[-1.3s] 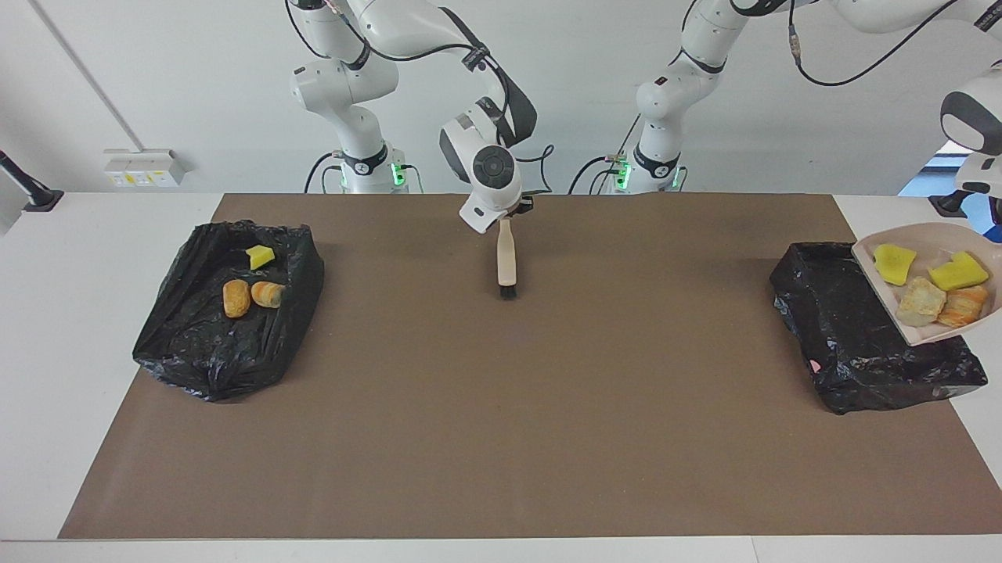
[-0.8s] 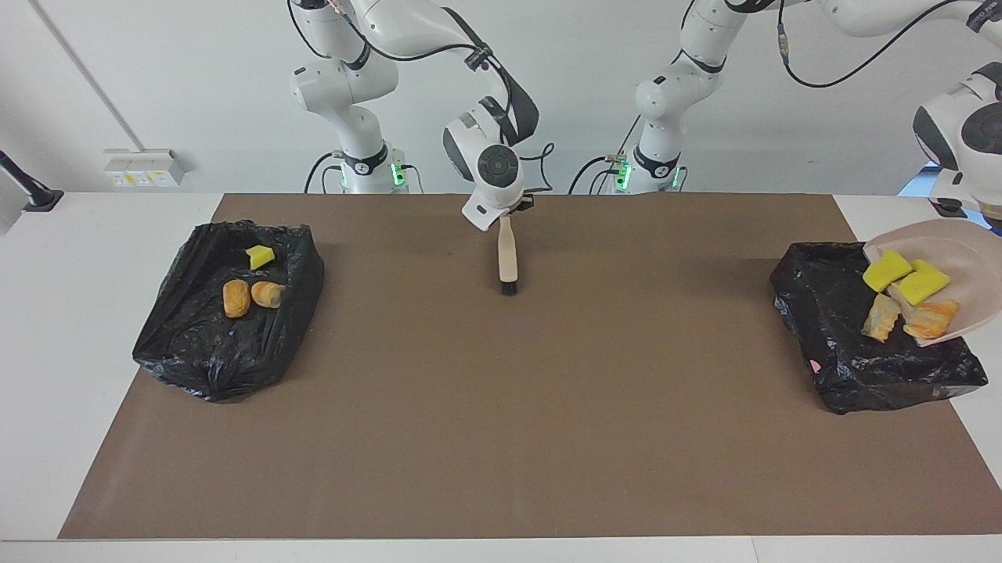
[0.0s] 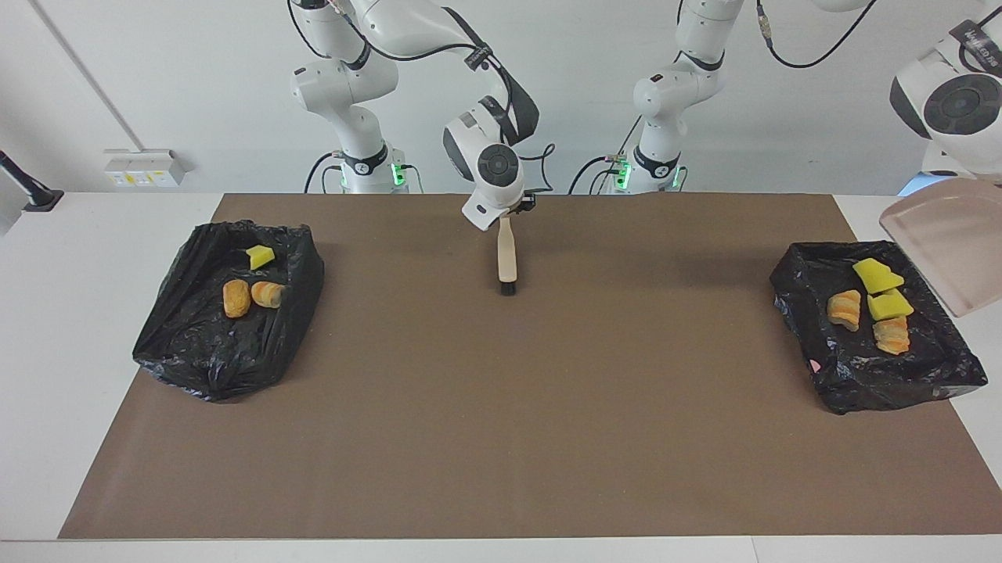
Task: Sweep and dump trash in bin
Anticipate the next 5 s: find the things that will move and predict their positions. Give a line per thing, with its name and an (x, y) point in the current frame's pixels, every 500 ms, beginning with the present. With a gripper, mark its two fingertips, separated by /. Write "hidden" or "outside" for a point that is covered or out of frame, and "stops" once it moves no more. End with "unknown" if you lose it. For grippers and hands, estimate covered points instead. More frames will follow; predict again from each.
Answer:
beige dustpan: (958, 239) (830, 287) (708, 326) (609, 356) (557, 372) (513, 381) (500, 384) stops
robot's left gripper: outside (891, 234)/(907, 246) (729, 269)/(746, 276) (609, 305)/(625, 308) (540, 323)/(556, 323) (500, 339)/(515, 339) (490, 338)/(512, 339) (485, 336)/(530, 336) (604, 294)/(653, 289) (692, 230)/(747, 228) (747, 181)/(807, 184)
robot's right gripper: (494, 212)/(516, 211) (490, 229)/(528, 225) (454, 257)/(497, 257) (418, 259)/(466, 261) (306, 229)/(360, 233) (230, 171)/(288, 174) (220, 156)/(278, 160) stops

